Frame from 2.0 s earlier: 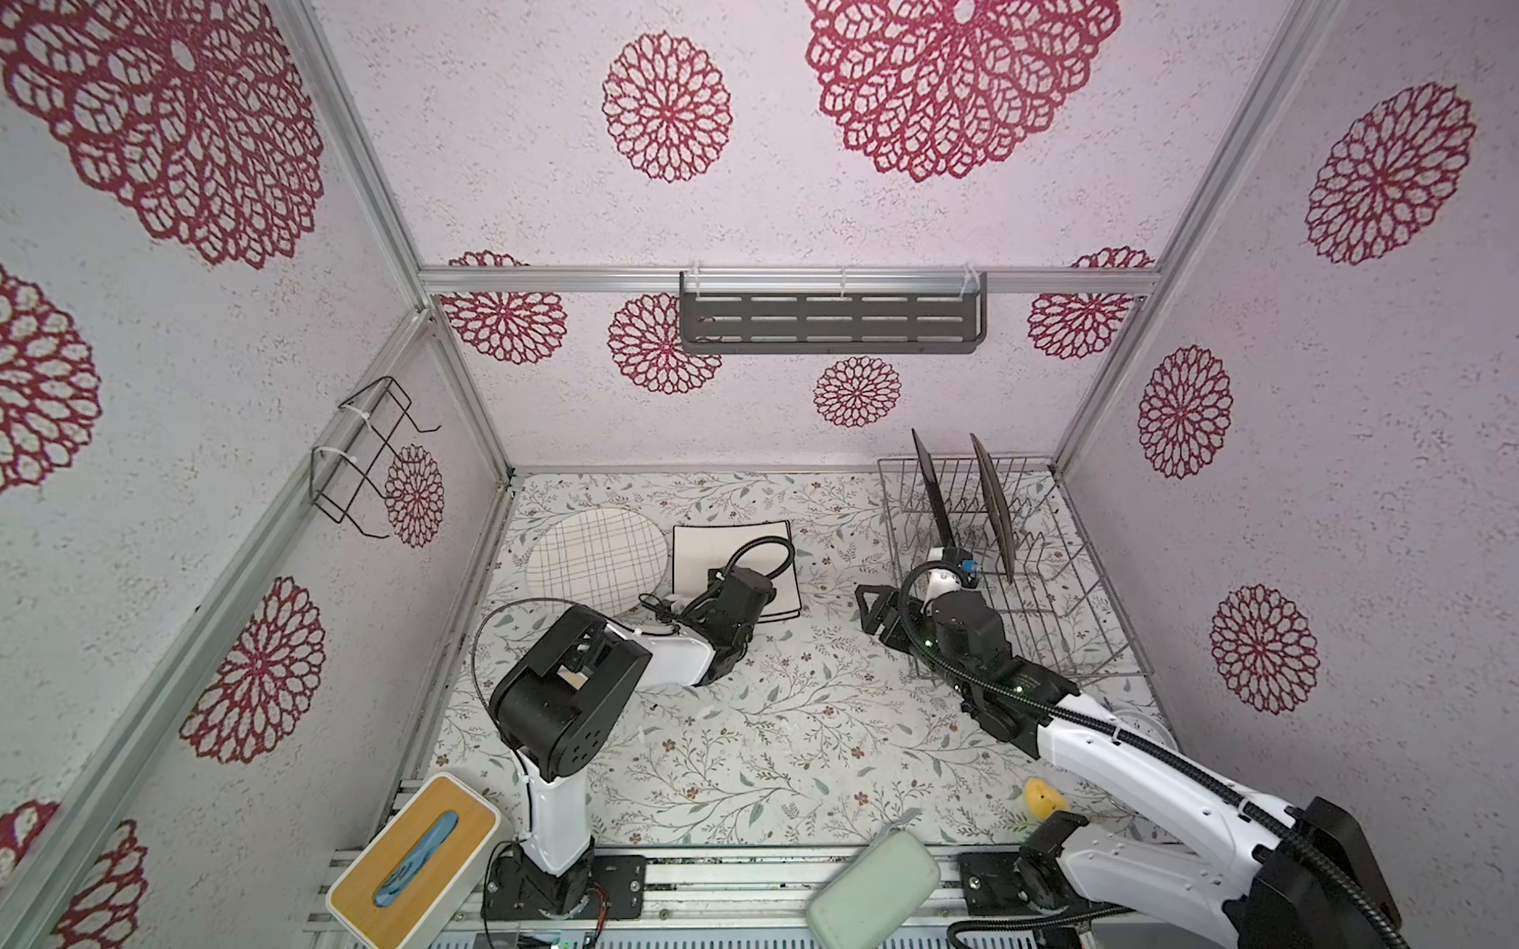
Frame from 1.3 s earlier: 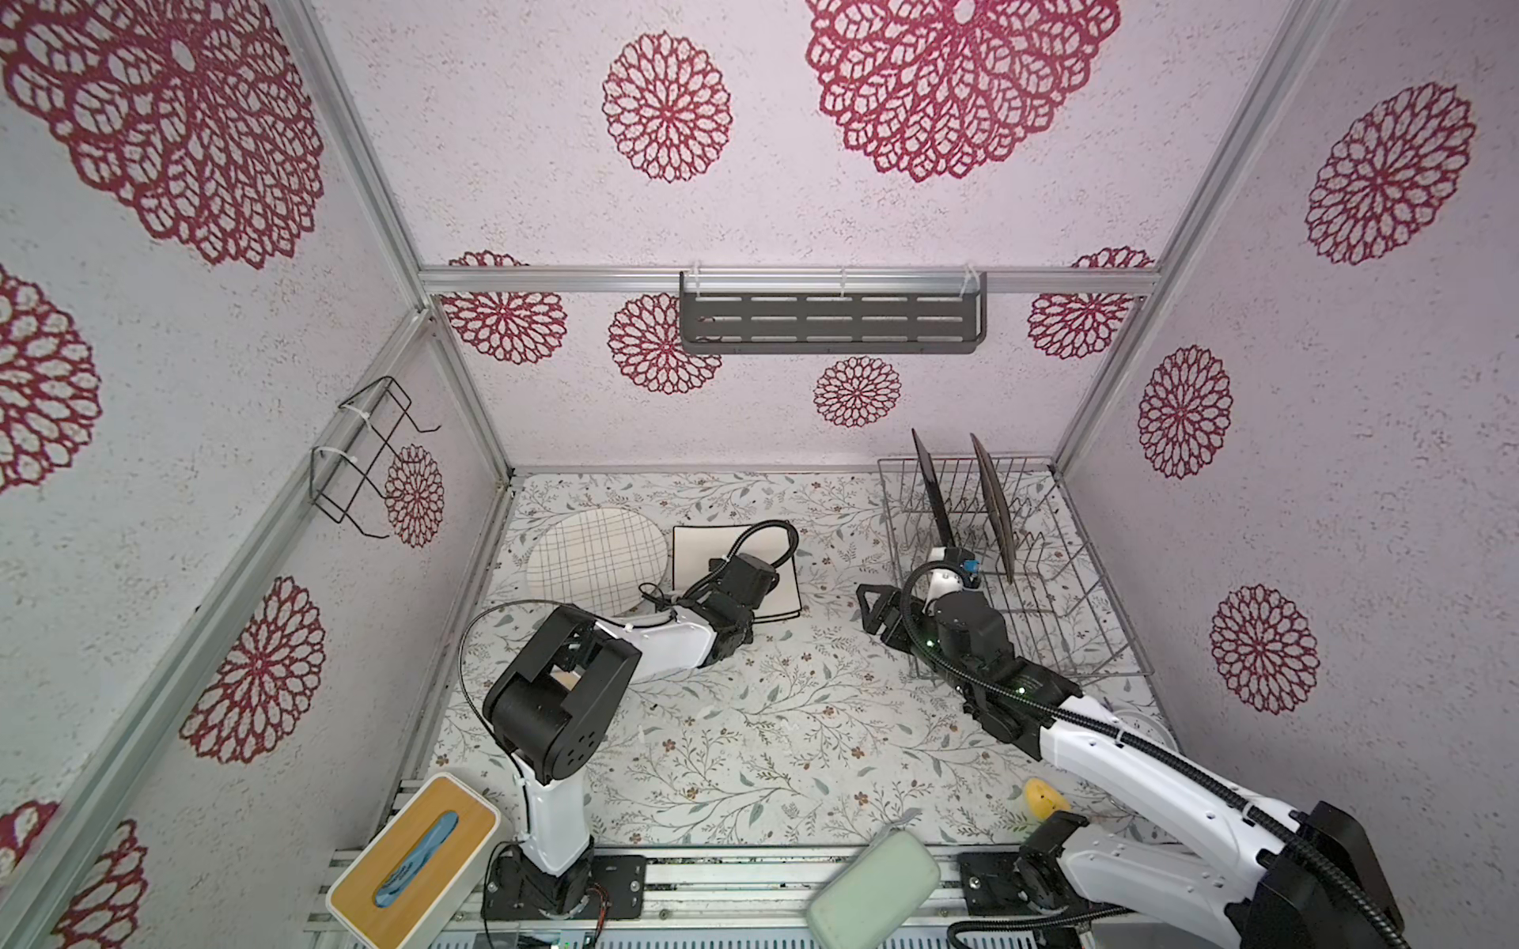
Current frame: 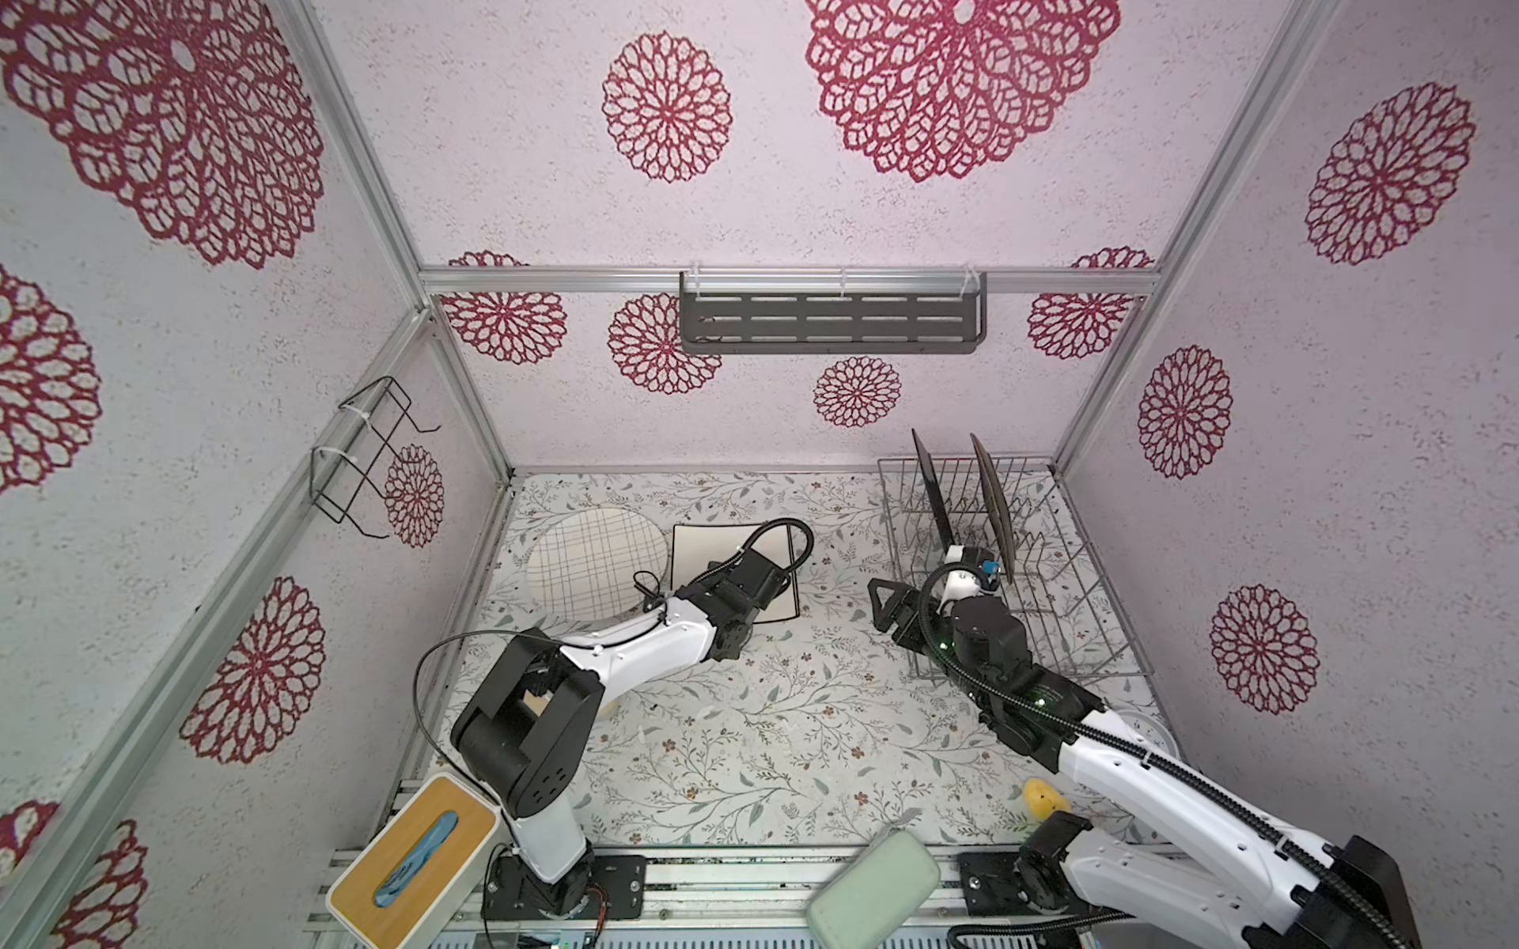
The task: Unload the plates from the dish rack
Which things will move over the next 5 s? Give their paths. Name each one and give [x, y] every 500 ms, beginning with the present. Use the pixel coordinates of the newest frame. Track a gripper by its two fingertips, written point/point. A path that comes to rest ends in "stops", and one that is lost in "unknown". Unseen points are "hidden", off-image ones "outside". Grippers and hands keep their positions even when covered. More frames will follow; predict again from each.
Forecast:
robot's left gripper: [718, 633]/[727, 576] [633, 578]/[654, 524] [604, 536]/[652, 503] [637, 567]/[687, 544] [659, 573]/[704, 549] [666, 574]/[708, 551] [676, 575]/[718, 552] [675, 570]/[719, 550] [656, 547]/[704, 526] [670, 548]/[725, 532] [679, 572]/[734, 558]
robot's right gripper: [869, 585]/[909, 602] [863, 582]/[904, 598] [836, 564]/[879, 578] [830, 566]/[874, 579] [833, 567]/[878, 580] [833, 563]/[878, 576] [835, 560]/[881, 573] [836, 560]/[882, 574] [844, 552]/[895, 561] [883, 532]/[951, 525] [899, 526]/[960, 511]

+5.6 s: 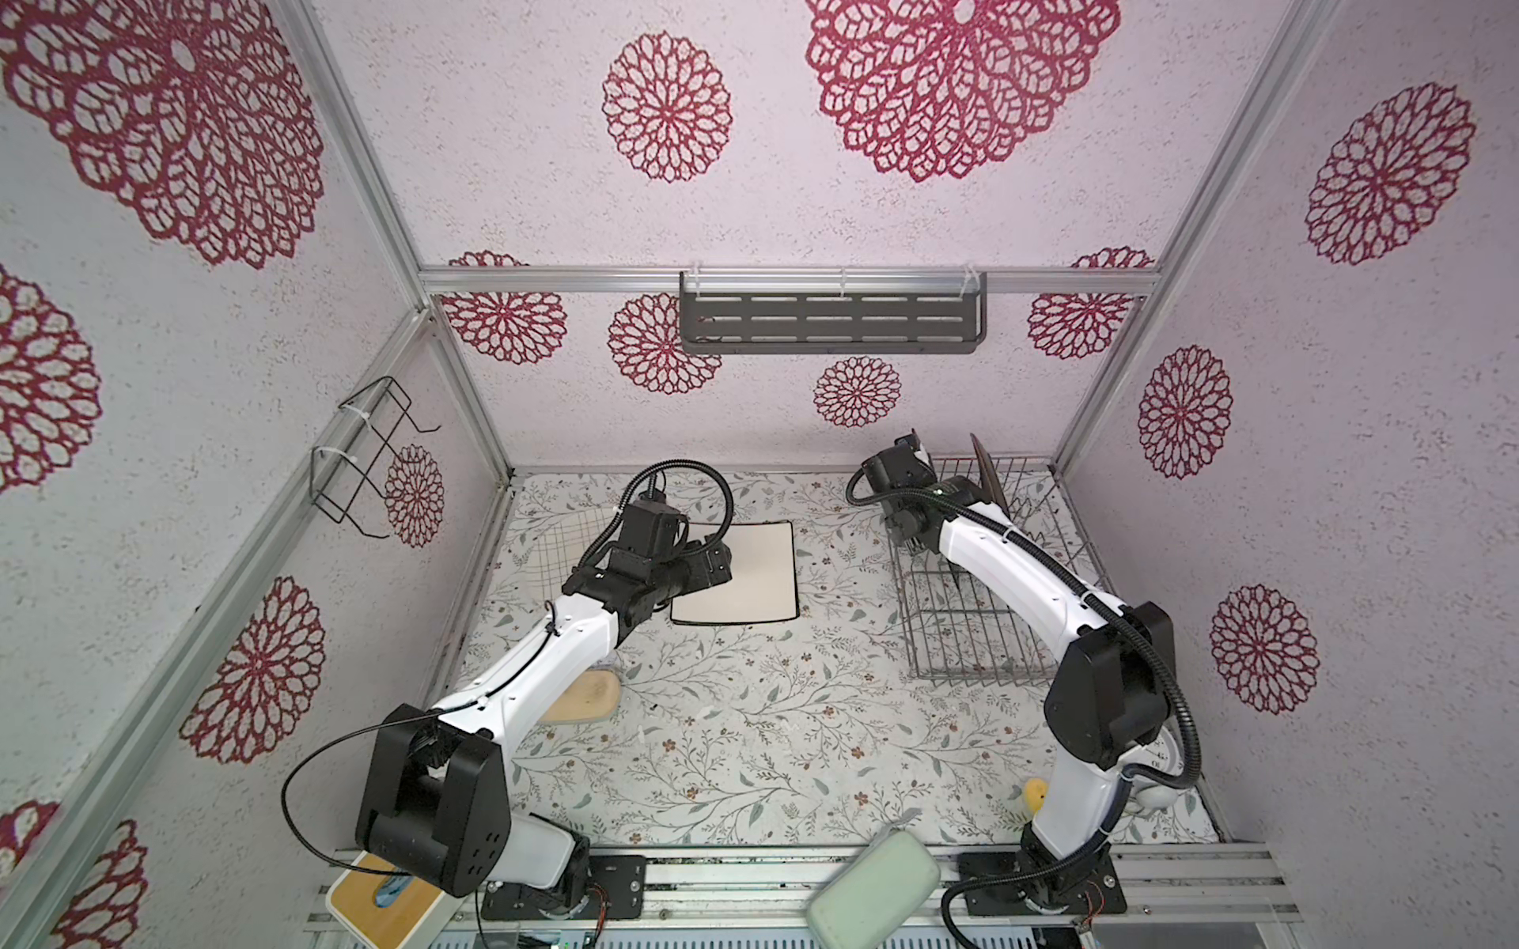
robot's right gripper: [921, 517]/[960, 507] [936, 511]/[966, 504] [938, 511]/[962, 506] [936, 508]/[955, 504] [936, 510]/[952, 506] [944, 508]/[956, 505] [947, 507]/[957, 505] [944, 508]/[953, 506] [943, 508]/[951, 505] [950, 508]/[960, 505] [959, 496]/[969, 494]

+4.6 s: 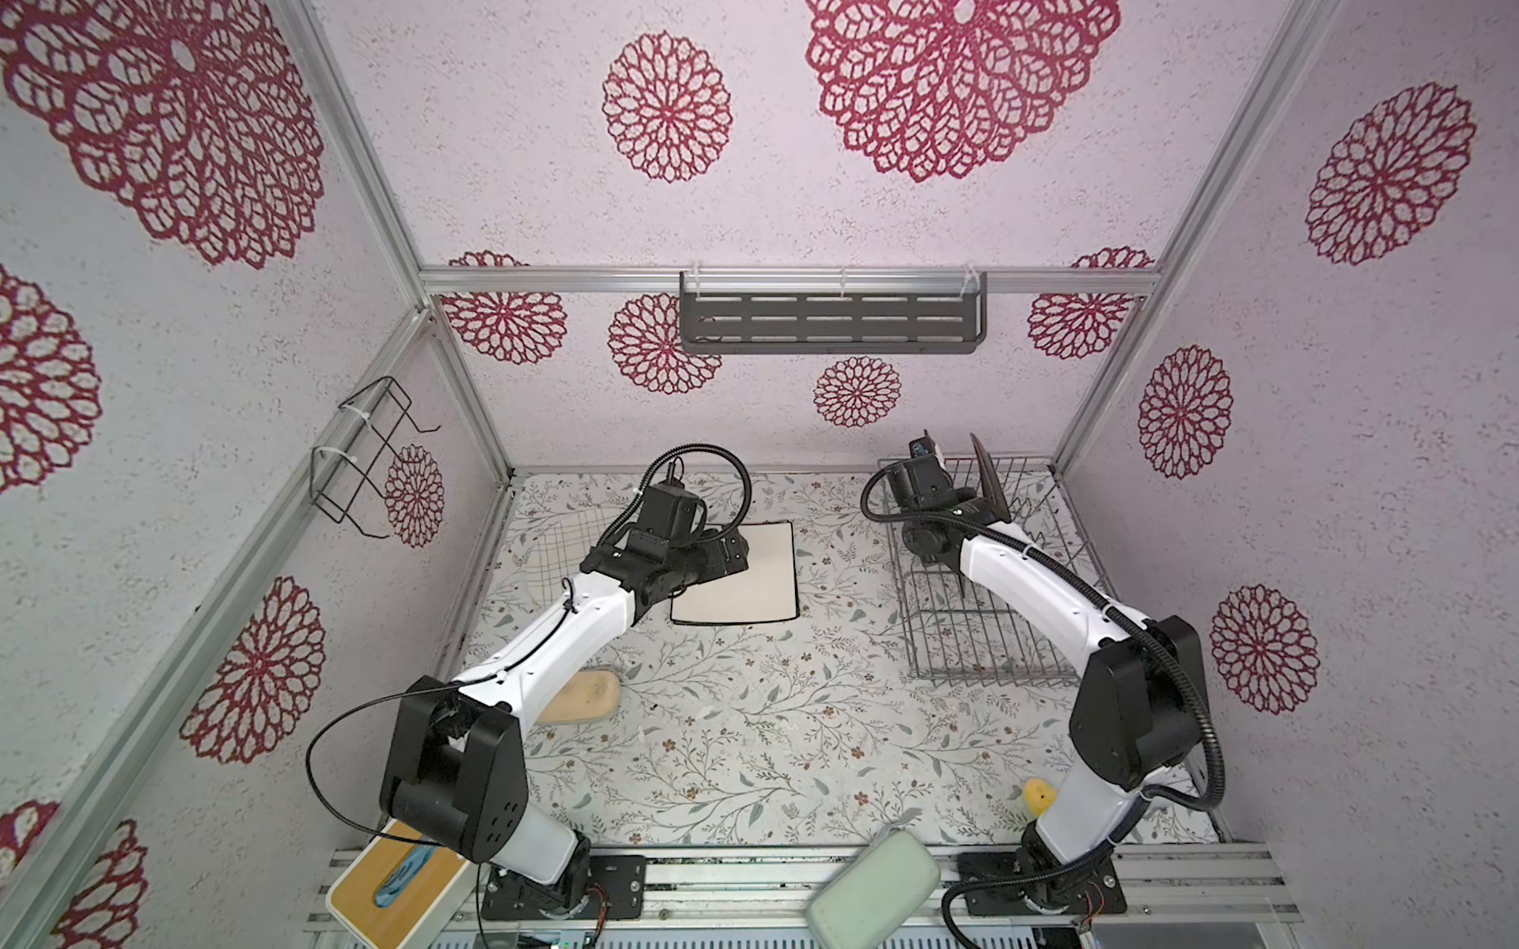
square floral plate: [940, 493] [949, 479] [949, 470] [912, 500] [878, 521] [869, 506] [870, 493] [872, 491] [868, 482] stops
robot's left gripper: [696, 564]/[748, 547] [704, 566]/[756, 549] [740, 570]/[792, 554] [735, 563]/[786, 541] [733, 546]/[780, 519] [723, 536]/[768, 507] [729, 538]/[766, 505] [758, 527]/[789, 492] [779, 529]/[805, 495] [795, 538]/[816, 501] [812, 521]/[826, 488]
robot's right gripper: [952, 508]/[961, 505] [963, 494]/[973, 492] [972, 487]/[983, 486] [976, 495]/[988, 496] [924, 525]/[934, 529] [913, 528]/[919, 532] [916, 523]/[919, 530] [902, 529]/[903, 536] [901, 520]/[901, 527] stops

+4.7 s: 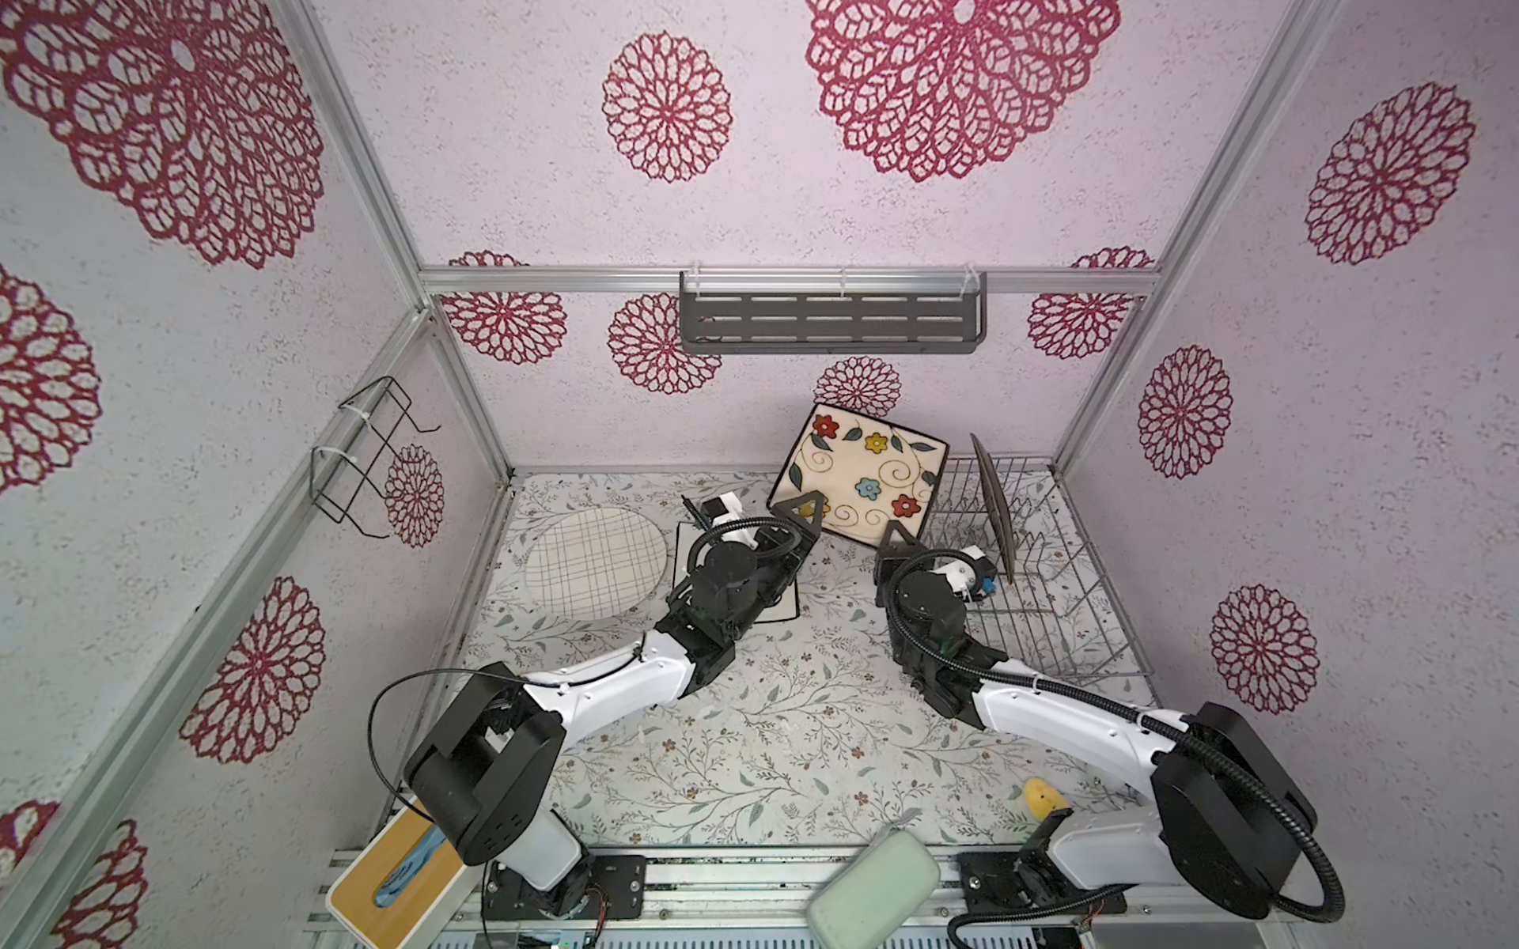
square floral plate: [859, 477] [862, 479] [861, 478] [860, 473] [862, 468] [871, 474] [832, 490] [791, 497] [754, 499] [741, 504] [736, 522]
robot's left gripper: [802, 532]/[821, 496] [818, 518]/[827, 491] [829, 514]/[834, 495] [838, 509]/[842, 496] [840, 506]/[841, 500] [841, 508]/[842, 502] [815, 519]/[817, 514] [775, 532]/[778, 526] [745, 536]/[747, 530] [734, 545]/[736, 540] [729, 559]/[730, 552]
robot's right gripper: [893, 521]/[892, 529] [893, 525]/[892, 532] [892, 526]/[891, 533] [889, 520]/[888, 527] [891, 517]/[890, 524] [900, 502]/[898, 530] [944, 503]/[935, 537] [977, 508]/[969, 544] [935, 506]/[952, 541] [892, 537]/[923, 561] [884, 544]/[917, 567]

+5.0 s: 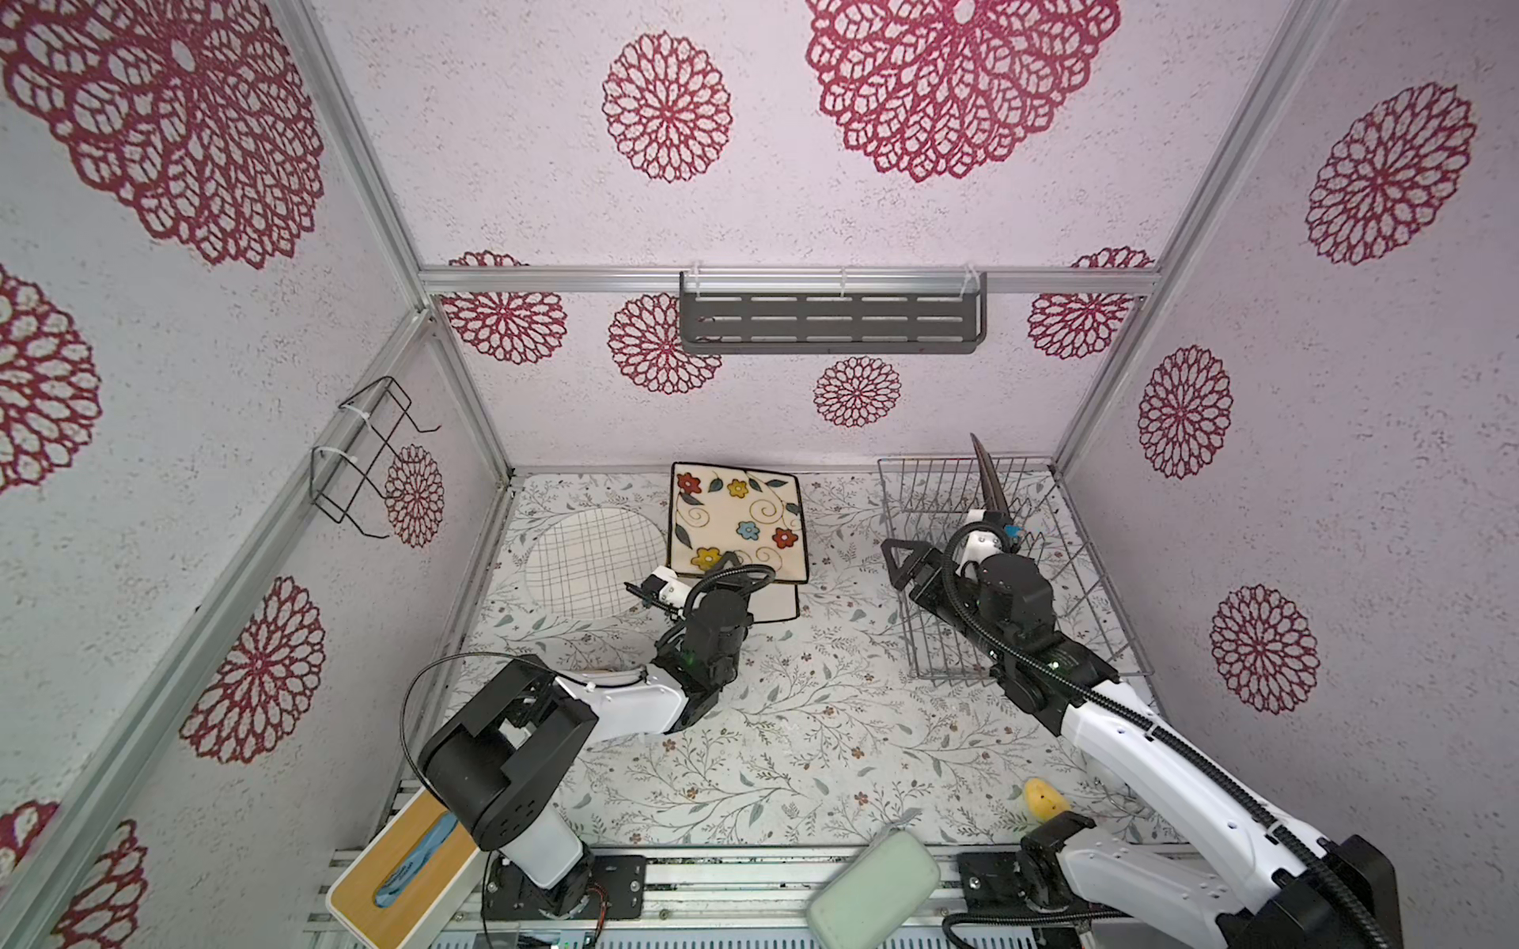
square floral plate: [736, 522] [736, 546] [736, 548] [735, 551] [734, 554] [733, 556] [734, 558] [735, 560] [735, 564] stops
robot's left gripper: [729, 559]/[730, 552] [729, 577]/[730, 571] [728, 579]/[729, 572] [729, 586]/[730, 580] [728, 585]/[729, 579] [728, 588]/[728, 582] [728, 588]/[729, 582] [729, 587]/[730, 573] [728, 594]/[729, 566] [726, 605]/[728, 564] [727, 609]/[731, 561]

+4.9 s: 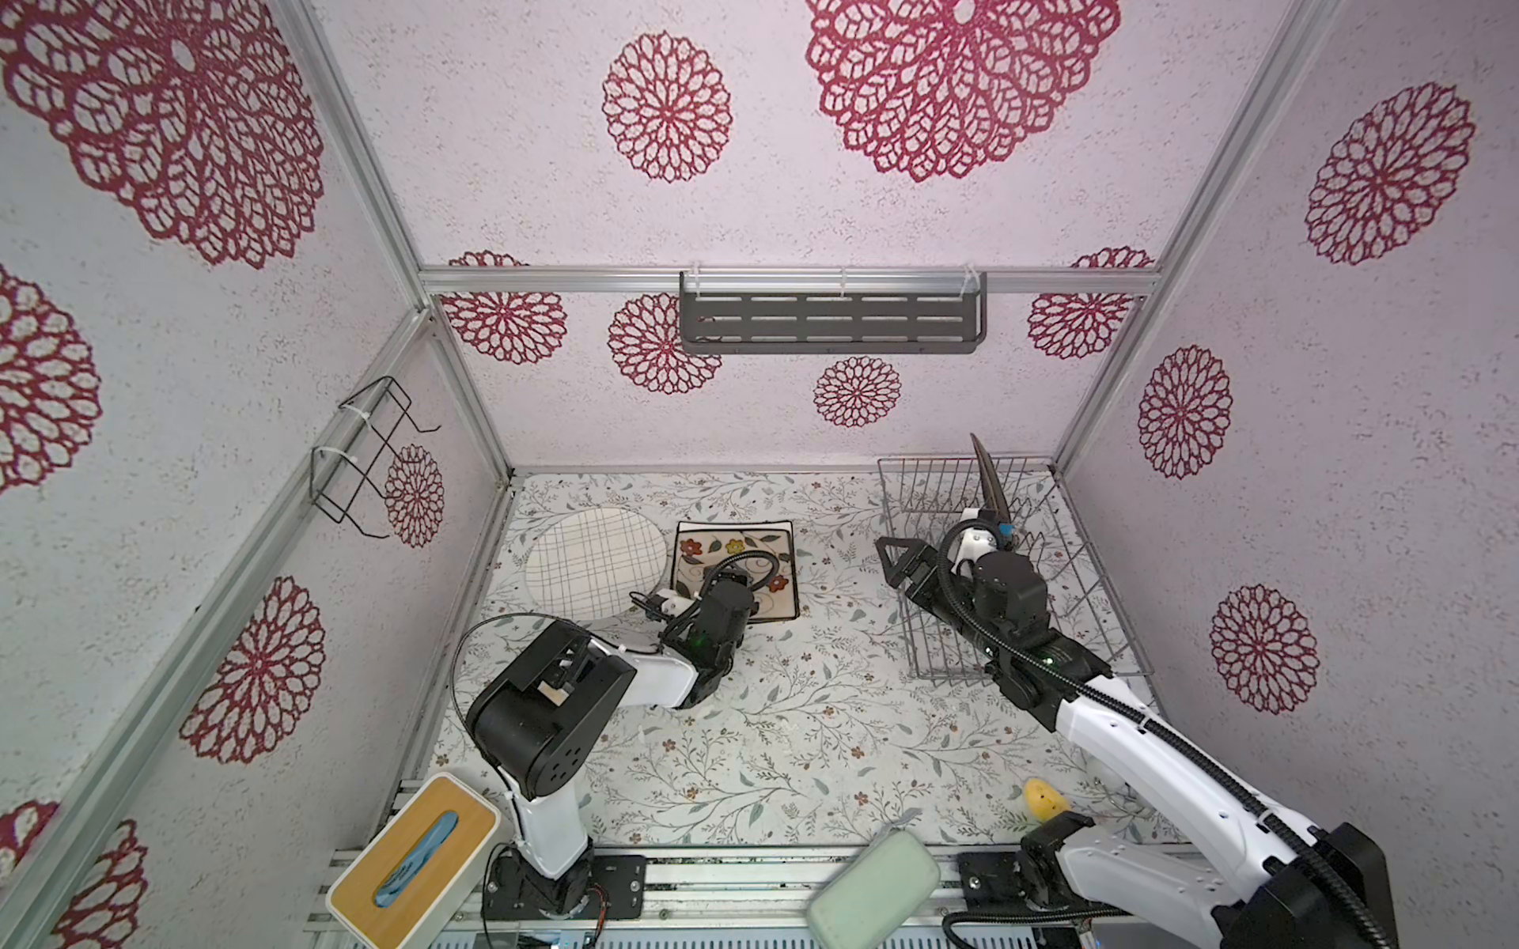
robot's left gripper: [727, 609]/[731, 562] [726, 613]/[731, 561] [726, 617]/[733, 562] [728, 618]/[737, 564] [729, 621]/[739, 566] [730, 622]/[740, 567] [731, 622]/[740, 567] [732, 618]/[738, 560] [732, 555]/[751, 506] [697, 517]/[737, 475] [658, 517]/[710, 483]
robot's right gripper: [879, 542]/[913, 566] [881, 541]/[916, 566] [886, 540]/[920, 564] [886, 539]/[920, 564] [886, 539]/[920, 564] [888, 538]/[922, 564] [888, 539]/[922, 564] [888, 539]/[923, 565] [896, 529]/[943, 551] [934, 508]/[1001, 513] [977, 516]/[1025, 510]

